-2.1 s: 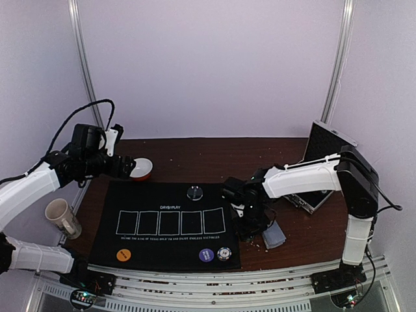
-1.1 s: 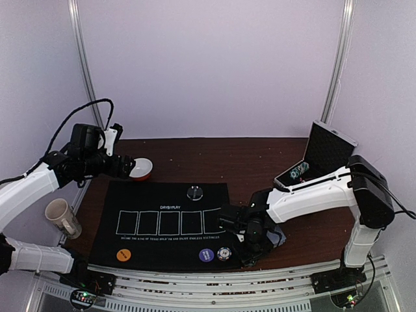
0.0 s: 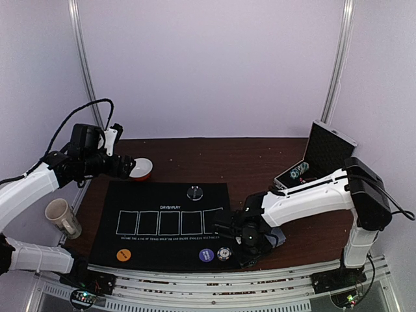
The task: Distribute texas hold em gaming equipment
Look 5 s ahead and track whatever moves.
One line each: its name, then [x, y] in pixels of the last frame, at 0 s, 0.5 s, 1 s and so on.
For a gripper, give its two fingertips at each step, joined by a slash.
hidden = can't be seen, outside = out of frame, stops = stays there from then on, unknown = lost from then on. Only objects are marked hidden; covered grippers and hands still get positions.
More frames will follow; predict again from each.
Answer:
dark poker chip stack: [250, 261] [250, 261] [250, 261] [249, 260] [248, 258] [228, 243] [193, 245] [181, 251] stops
left gripper: [132, 172]/[135, 162] [132, 172]/[135, 162] [132, 172]/[135, 162] [132, 172]/[135, 162] [132, 172]/[135, 162] [132, 173]/[136, 163] [133, 175]/[137, 165] [133, 177]/[137, 167] [134, 180]/[140, 170] [138, 186]/[148, 175] [155, 222]/[166, 212]
right gripper: [243, 266]/[256, 262] [244, 267]/[256, 262] [244, 267]/[256, 262] [243, 266]/[255, 262] [242, 263]/[253, 259] [224, 247]/[234, 244] [189, 250]/[199, 245] [176, 260]/[187, 253] [174, 248]/[187, 248] [170, 220]/[185, 234] [226, 177]/[234, 201]

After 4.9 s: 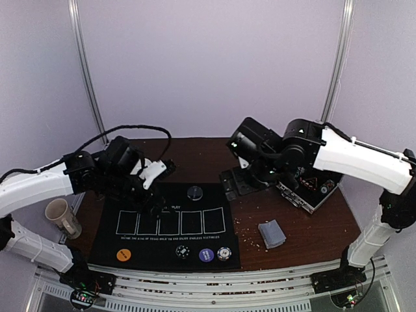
black poker mat: [167, 226] [167, 226] [167, 226] [167, 226] [167, 226] [164, 226] [156, 227] stops
dark poker chip stack: [182, 252] [182, 252] [182, 252] hidden hidden hidden [162, 257] [161, 255] [157, 255] [153, 255] [148, 255]
orange big blind button: [124, 255] [124, 255] [124, 255] [124, 255] [124, 255] [119, 255] [111, 251] stops
purple small blind button: [206, 255] [206, 255] [206, 255] [206, 255] [206, 255] [202, 257] [190, 260] stops
white and blue poker chip stack: [224, 253] [224, 253] [224, 253] [224, 253] [224, 253] [219, 257] [208, 260] stops
left gripper: [151, 216]/[162, 207] [168, 248]/[185, 237] [174, 261]/[193, 251] [173, 261]/[192, 252] [173, 261]/[190, 253] [169, 263]/[185, 252] [161, 262]/[171, 252] [158, 260]/[168, 251] [154, 261]/[163, 251] [150, 260]/[159, 250] [145, 260]/[154, 250]
right gripper: [222, 175]/[230, 200] [243, 185]/[250, 208] [250, 190]/[257, 213] [250, 190]/[256, 213] [249, 191]/[255, 214] [248, 195]/[255, 218] [246, 201]/[254, 222] [221, 206]/[226, 227] [220, 208]/[225, 225] [221, 212]/[224, 226] [224, 218]/[225, 227]

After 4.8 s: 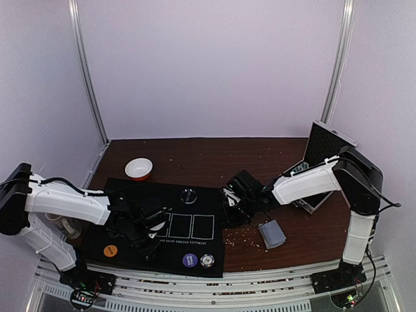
black poker mat: [155, 227] [159, 227] [169, 227] stops
orange big blind button: [110, 251] [114, 252] [125, 254] [128, 254] stops
purple small blind button: [190, 260] [194, 259] [207, 257] [211, 257] stops
white and blue poker chip stack: [207, 261] [212, 259] [226, 256] [229, 255] stops
clear round dealer button: [188, 196] [191, 196] [200, 194] [202, 194] [202, 194] [202, 194] [202, 194] [202, 194] [202, 194] [202, 194] hidden
deck of blue-backed cards: [272, 234] [272, 234] [272, 234] [272, 234] [272, 234] [272, 234] [272, 234] [271, 234] [271, 234] [269, 233] [236, 223]
left gripper: [147, 260]/[156, 250] [140, 260]/[149, 250] [140, 260]/[149, 250] [141, 260]/[151, 249] [147, 249]/[160, 235] [159, 228]/[174, 211] [167, 216]/[183, 199] [169, 218]/[184, 201] [169, 218]/[184, 201] [169, 216]/[184, 199] [175, 207]/[184, 192]
right gripper: [223, 218]/[224, 228] [226, 220]/[227, 226] [236, 218]/[238, 224] [239, 213]/[242, 222] [241, 197]/[244, 211] [252, 193]/[256, 211] [264, 219]/[271, 237] [260, 224]/[267, 241] [261, 226]/[269, 244] [261, 228]/[270, 245] [232, 221]/[240, 233]

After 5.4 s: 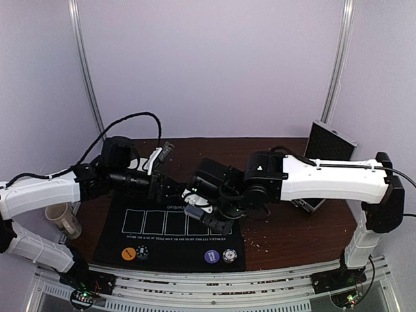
deck of blue-backed cards: [200, 213] [191, 209] [188, 210] [185, 211] [183, 195] [181, 188] [184, 183] [188, 186] [187, 190] [184, 188] [182, 187]
left gripper: [183, 200]/[185, 189] [184, 207]/[185, 194] [183, 207]/[185, 195] [183, 207]/[184, 196] [179, 191]/[179, 186] [177, 184]/[178, 179] [181, 185]/[180, 176] [191, 190]/[191, 180] [196, 193]/[198, 183] [195, 190]/[197, 180] [194, 189]/[197, 178]
right gripper: [198, 215]/[204, 221] [194, 214]/[198, 220] [192, 219]/[202, 229] [191, 224]/[205, 238] [205, 188]/[208, 197] [187, 187]/[190, 192] [190, 182]/[192, 186] [193, 182]/[196, 189] [193, 184]/[197, 193] [193, 182]/[196, 191] [192, 180]/[196, 190]

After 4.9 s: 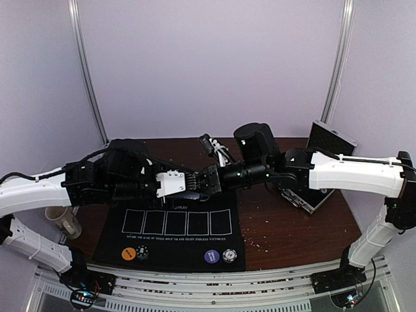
deck of blue-backed cards: [182, 187] [183, 188] [185, 188] [185, 189] [184, 189] [183, 188] [182, 187] [178, 186] [175, 187] [172, 188] [170, 185]
single blue-backed playing card: hidden hidden hidden [188, 187] [188, 187] [190, 187] [207, 181] [244, 168] [255, 203] [259, 232] [222, 231]
left gripper: [194, 189]/[197, 178] [195, 189]/[198, 179] [196, 190]/[199, 180] [196, 189]/[199, 180] [196, 189]/[198, 179] [196, 188]/[198, 179] [195, 185]/[198, 177] [194, 182]/[196, 175] [191, 181]/[193, 174] [188, 180]/[190, 173] [184, 177]/[186, 170]
right gripper: [192, 180]/[196, 190] [194, 180]/[197, 191] [196, 180]/[200, 193] [198, 180]/[201, 188] [199, 180]/[201, 184] [200, 181]/[201, 184] [216, 177]/[216, 180] [255, 165]/[256, 168] [264, 197]/[265, 200] [267, 225]/[268, 228] [230, 225]/[231, 228]

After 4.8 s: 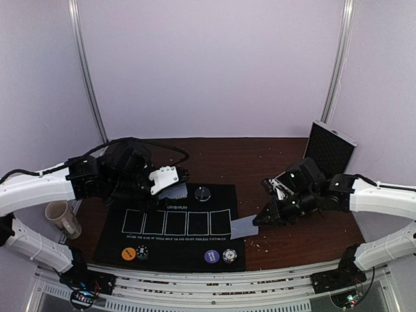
deck of blue-backed cards: [172, 187] [166, 181] [159, 161] [156, 153] [155, 153] [155, 152] [156, 153] [156, 153] [156, 153] [158, 188] [165, 201]
single blue-backed playing card: [244, 227] [174, 241] [130, 246] [111, 238] [105, 238] [106, 243] stops
left gripper: [187, 179]/[188, 172] [179, 172]/[180, 165] [170, 149]/[171, 142] [167, 142]/[168, 134] [166, 141]/[168, 133] [166, 140]/[167, 133] [167, 140]/[168, 133] [167, 140]/[168, 133] [167, 140]/[168, 133] [159, 161]/[168, 131] [161, 170]/[171, 135]
right gripper: [253, 221]/[254, 224] [182, 234]/[183, 237] [138, 240]/[139, 243] [119, 234]/[120, 237] [111, 235]/[113, 238] [109, 238]/[112, 242] [105, 236]/[114, 243] [100, 234]/[114, 242] [104, 226]/[117, 233] [158, 223]/[167, 244] [196, 192]/[205, 208]

